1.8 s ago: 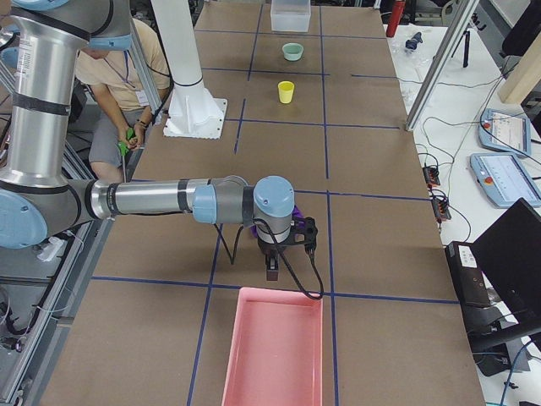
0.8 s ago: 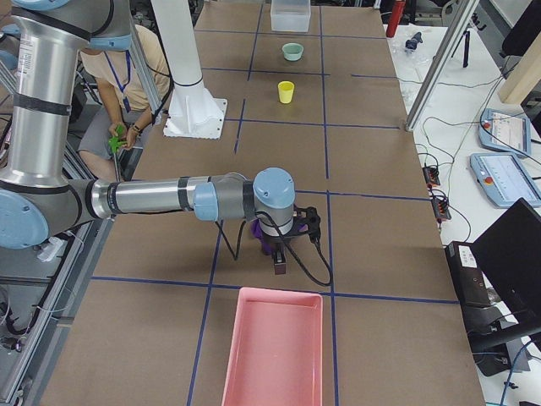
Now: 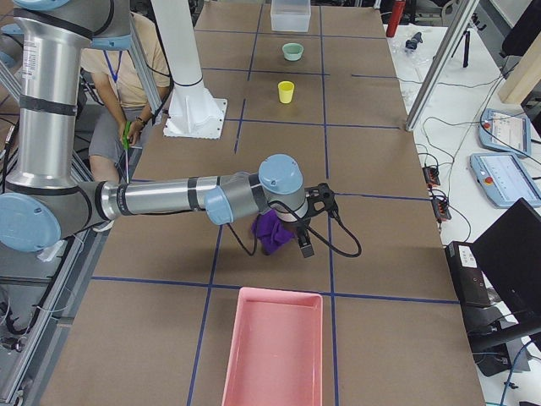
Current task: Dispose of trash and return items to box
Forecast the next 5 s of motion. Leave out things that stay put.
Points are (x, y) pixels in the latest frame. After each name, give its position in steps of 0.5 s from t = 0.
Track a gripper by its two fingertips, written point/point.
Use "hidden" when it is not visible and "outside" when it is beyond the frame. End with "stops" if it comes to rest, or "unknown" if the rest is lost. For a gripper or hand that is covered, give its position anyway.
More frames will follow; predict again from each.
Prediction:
yellow cup: (286, 92) (286, 92) (286, 92) (285, 91) (285, 89) (284, 88) hidden hidden hidden (290, 3) (287, 6)
robot's left gripper: outside/(321, 1) (320, 29)/(313, 34) (296, 58)/(295, 65) (285, 78)/(286, 85) (282, 85)/(282, 90) (288, 76)/(288, 76) (312, 33)/(312, 33) outside outside outside (285, 7)/(285, 7)
robot's right gripper: (298, 224)/(308, 251) (302, 221)/(313, 248) (301, 222)/(312, 249) (300, 223)/(311, 250) (300, 224)/(310, 251) (300, 224)/(311, 250) (306, 217)/(318, 243) (311, 209)/(324, 234) (309, 208)/(323, 232) (308, 209)/(321, 233) (306, 211)/(319, 236)

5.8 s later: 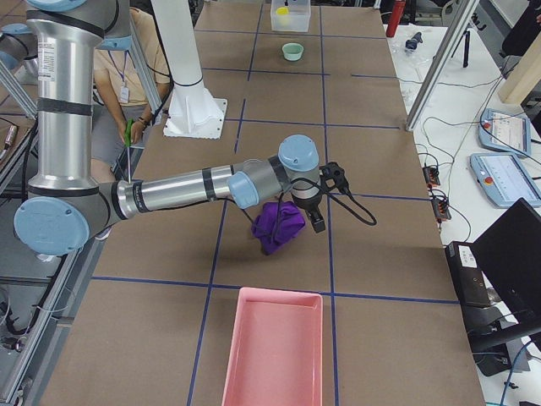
purple cloth: (278, 226) (278, 226) (278, 226) (282, 230) (291, 237) (299, 244) (296, 276) (284, 330) (276, 366) stops
robot's left gripper: (291, 5)/(284, 9) outside/(303, 2) outside outside outside outside outside outside outside (323, 7)/(316, 15) (307, 29)/(303, 35)
robot's right gripper: (305, 204)/(317, 229) (299, 184)/(306, 207) (284, 200)/(289, 220) (280, 202)/(285, 219) (280, 212)/(283, 217) (294, 224)/(295, 225) (312, 252)/(313, 254) (300, 304)/(301, 306) (287, 292)/(297, 313) (299, 211)/(307, 237) (301, 189)/(306, 211)

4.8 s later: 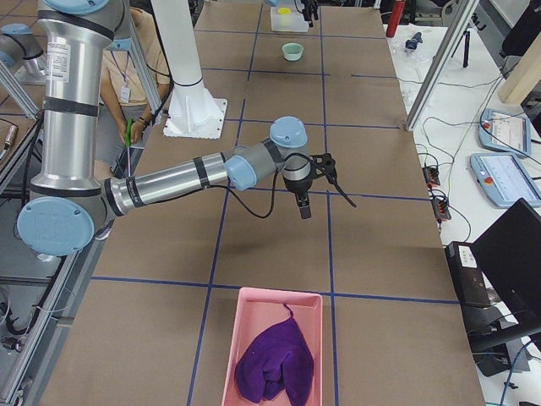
light green bowl: (292, 52) (292, 52) (292, 51) (292, 42) (291, 34) (295, 15) (295, 3) (291, 2) stops
robot's left gripper: (315, 22)/(310, 29) (299, 40)/(297, 44) (294, 47)/(292, 51) (292, 50)/(292, 50) (290, 39)/(290, 39) (300, 13)/(300, 13) outside outside outside outside outside

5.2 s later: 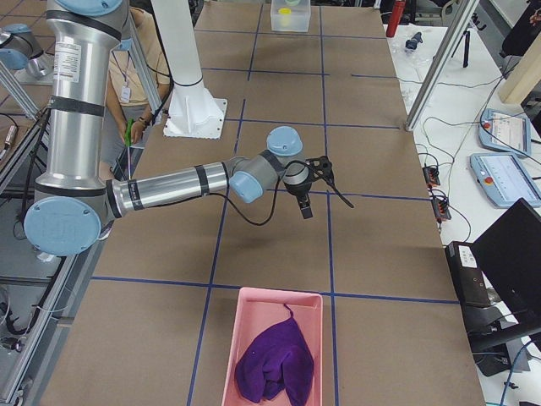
robot's left gripper: outside outside outside outside outside outside/(292, 1) outside/(291, 1) outside stops
robot's right gripper: (302, 194)/(309, 216) (302, 194)/(309, 216) (303, 193)/(309, 216) (300, 199)/(306, 223) (281, 217)/(286, 245) (268, 231)/(269, 259) (269, 233)/(269, 261) (269, 233)/(270, 262) (275, 235)/(277, 263) (276, 238)/(277, 267) (275, 241)/(276, 269)

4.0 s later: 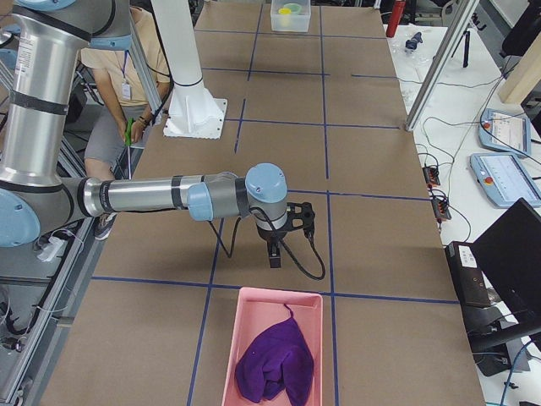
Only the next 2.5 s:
robot's right gripper: (275, 234)/(276, 263) (276, 238)/(278, 266) (275, 241)/(276, 269) (274, 245)/(274, 273) (273, 248)/(272, 277) (272, 249)/(272, 278)

